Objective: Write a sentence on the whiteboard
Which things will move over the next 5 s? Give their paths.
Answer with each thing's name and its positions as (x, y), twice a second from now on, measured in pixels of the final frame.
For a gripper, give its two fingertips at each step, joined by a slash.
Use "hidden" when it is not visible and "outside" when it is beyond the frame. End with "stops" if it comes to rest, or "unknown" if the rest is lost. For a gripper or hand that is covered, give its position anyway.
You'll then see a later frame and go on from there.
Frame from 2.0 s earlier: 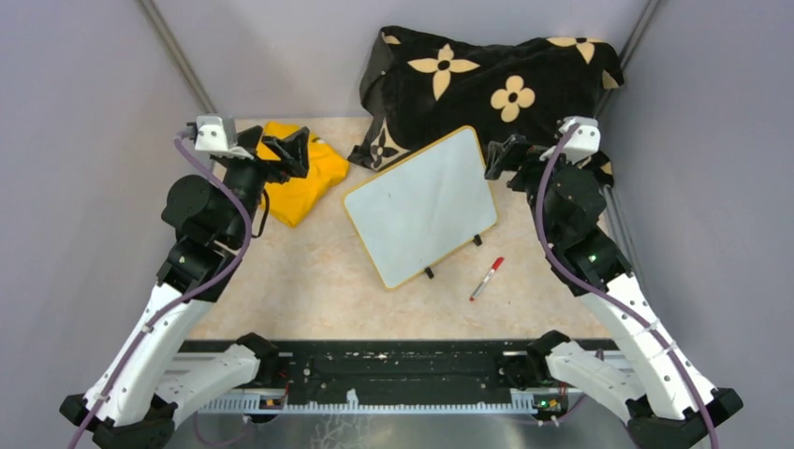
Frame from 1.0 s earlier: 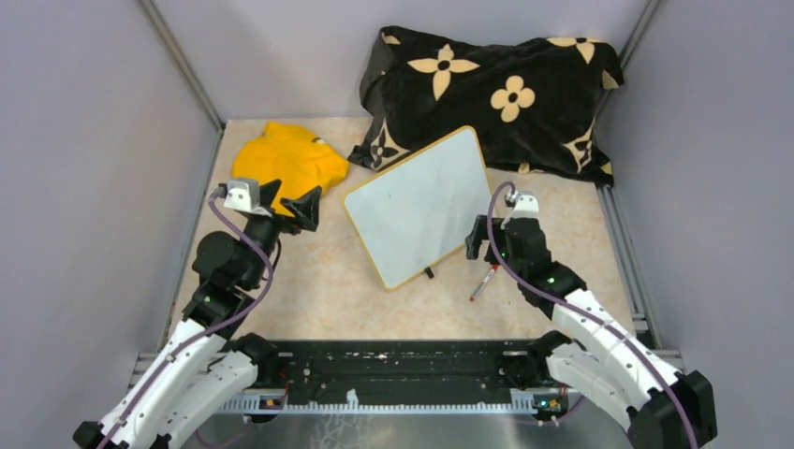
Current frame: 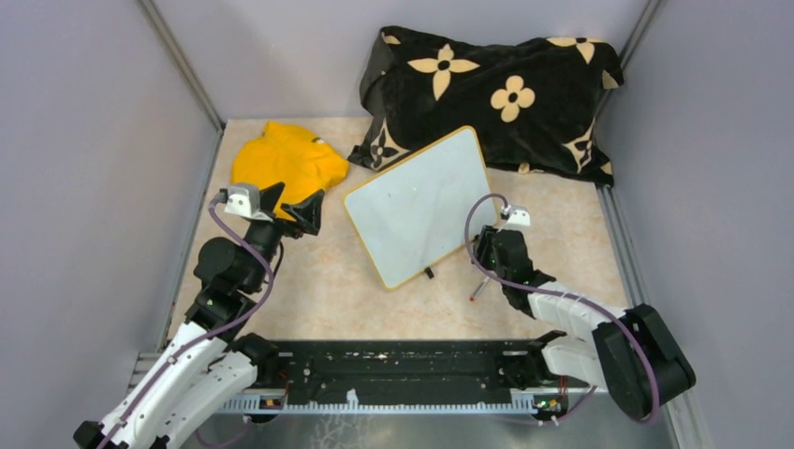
yellow-framed whiteboard: (421, 207) (421, 207) (420, 207) (419, 207) (407, 209) stops
robot's right gripper: (476, 244)/(492, 247) (490, 241)/(500, 245) (487, 234)/(495, 237) (483, 235)/(490, 238) (471, 242)/(478, 244) (461, 247)/(468, 249) (456, 246)/(485, 247) (444, 257)/(472, 252) (451, 260)/(466, 256) (451, 251)/(462, 248) (454, 250)/(457, 249)

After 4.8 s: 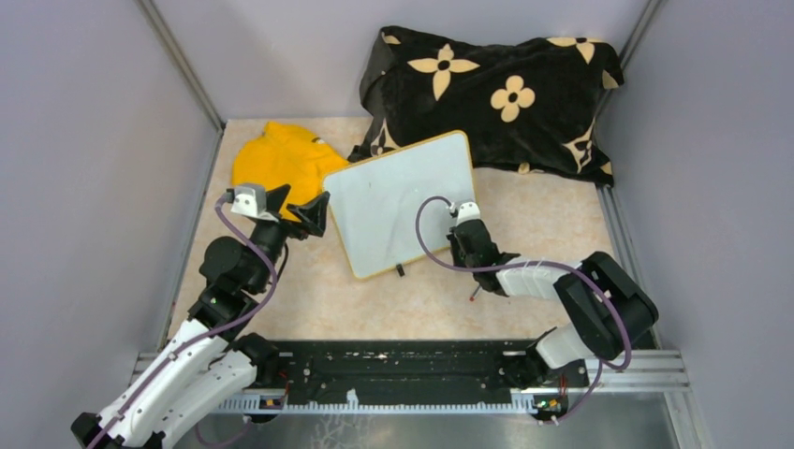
yellow-framed whiteboard: (401, 205) (408, 206) (412, 207) (412, 208) (412, 208) (412, 208) (414, 208) (417, 208) (420, 207) (418, 203) (414, 191)
robot's left gripper: (290, 185)/(327, 191) (296, 188)/(332, 193) (291, 210)/(321, 200) (320, 223)/(328, 220) (338, 232)/(340, 231) (346, 239)/(346, 239) (348, 243)/(348, 243) (354, 243)/(354, 243) (327, 247)/(350, 236) (291, 204)/(323, 191) (274, 188)/(311, 177)

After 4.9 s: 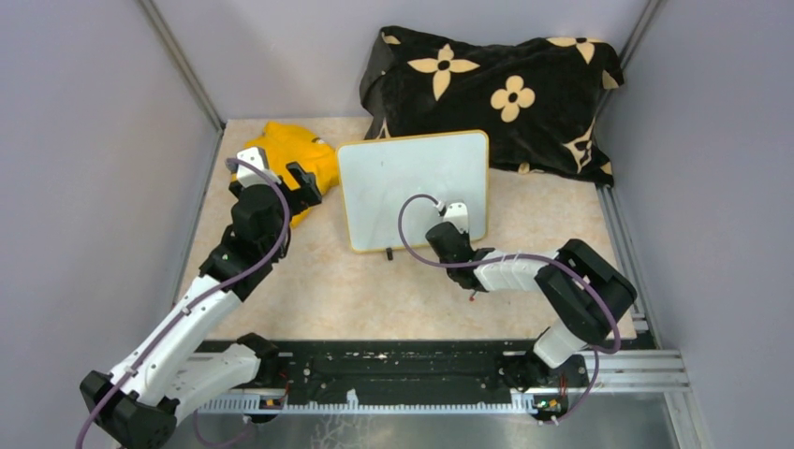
yellow-framed whiteboard: (414, 191) (414, 191) (414, 191) (414, 190) (420, 196) (426, 203) stops
robot's left gripper: (275, 186)/(311, 174) (273, 194)/(310, 184) (275, 193)/(312, 184) (278, 193)/(314, 184) (279, 193)/(315, 185) (280, 193)/(316, 185) (288, 193)/(324, 187) stops
robot's right gripper: (449, 248)/(453, 248) (442, 252)/(465, 248) (447, 255)/(470, 252) (445, 250)/(458, 249) (453, 253)/(457, 252) (455, 263)/(466, 262) (456, 244)/(477, 245) (473, 250)/(507, 262) (482, 266)/(499, 273) (487, 274)/(497, 278) (489, 275)/(490, 276)

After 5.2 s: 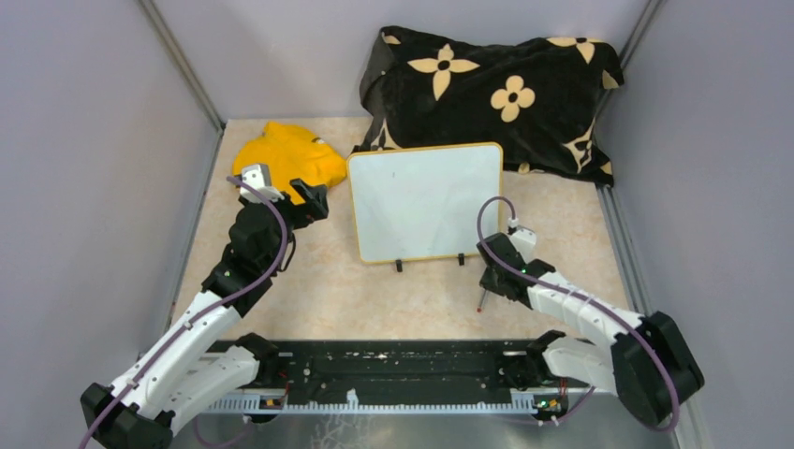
white marker pen: (488, 287) (453, 263) (416, 241) (406, 236) (400, 241) (396, 244) (393, 247) (392, 247) (398, 256) (413, 267) (450, 257)
red marker cap: hidden (447, 238) (408, 215) (400, 209) (392, 215) (388, 218) (386, 221) (385, 221) (388, 228) (366, 210) (331, 222)
robot's left gripper: (290, 194)/(323, 186) (301, 193)/(334, 189) (357, 188)/(374, 200) (392, 208)/(393, 224) (396, 218)/(394, 229) (398, 222)/(397, 226) (395, 226)/(395, 226) (394, 227)/(394, 227) (395, 230)/(395, 230) (377, 209)/(377, 209) (336, 222)/(336, 222)
robot's right gripper: (488, 280)/(490, 281) (451, 254)/(453, 254) (413, 230)/(414, 229) (404, 228)/(404, 227) (397, 233)/(397, 232) (392, 237)/(393, 236) (387, 247)/(394, 232) (380, 240)/(383, 234) (388, 246)/(388, 245) (400, 258)/(400, 257) (443, 244)/(444, 244)

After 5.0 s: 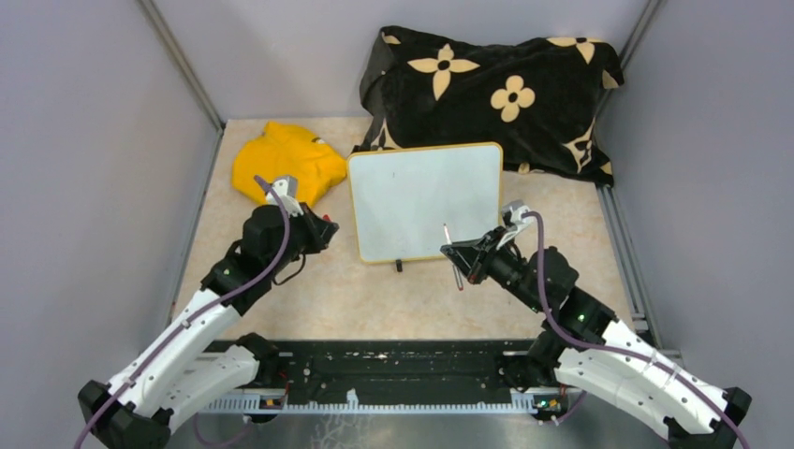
white marker pen: (453, 257) (455, 260) (456, 263) (455, 264) (455, 264) (453, 265) (436, 258) (420, 258) (414, 261) (413, 262) (414, 248)
red marker cap: (329, 223) hidden (336, 263) stops
robot's left gripper: (334, 225)/(334, 225) (324, 261)/(324, 261) (334, 266)/(336, 265) (333, 265)/(339, 264) (331, 265)/(340, 262) (317, 230)/(339, 225) (371, 205)/(377, 219) (395, 227)/(392, 244) (406, 233)/(403, 243) (410, 242)/(410, 243) (400, 226)/(400, 226)
robot's right gripper: (444, 245)/(446, 244) (448, 249)/(449, 248) (447, 252)/(449, 251) (446, 252)/(448, 251) (446, 252)/(448, 251) (444, 254)/(446, 253) (425, 248)/(426, 246) (405, 248)/(406, 246) (400, 251)/(400, 250) (400, 252)/(400, 250) (396, 254)/(409, 236)

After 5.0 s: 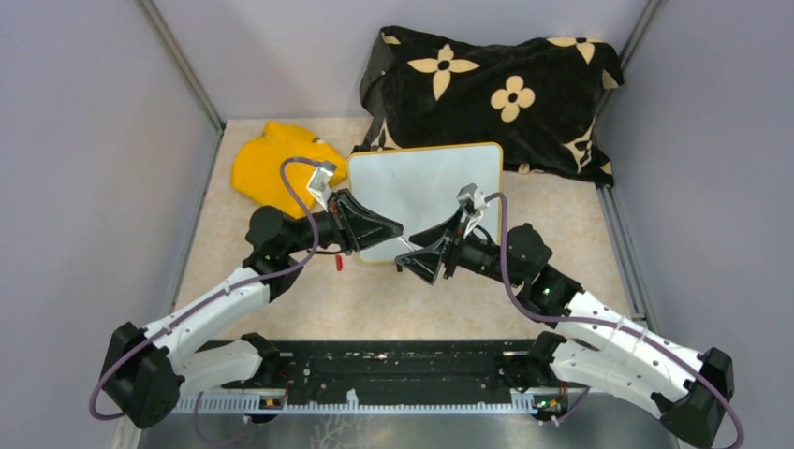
white marker pen: (414, 251) (400, 211) stops
robot's left gripper: (402, 228)/(402, 228) (376, 191)/(376, 191) (367, 184)/(367, 184) stops
robot's right gripper: (396, 255)/(409, 237) (394, 219)/(404, 206) (389, 200)/(394, 195) (385, 202)/(388, 199) (389, 200)/(392, 196) (383, 204)/(386, 201) stops

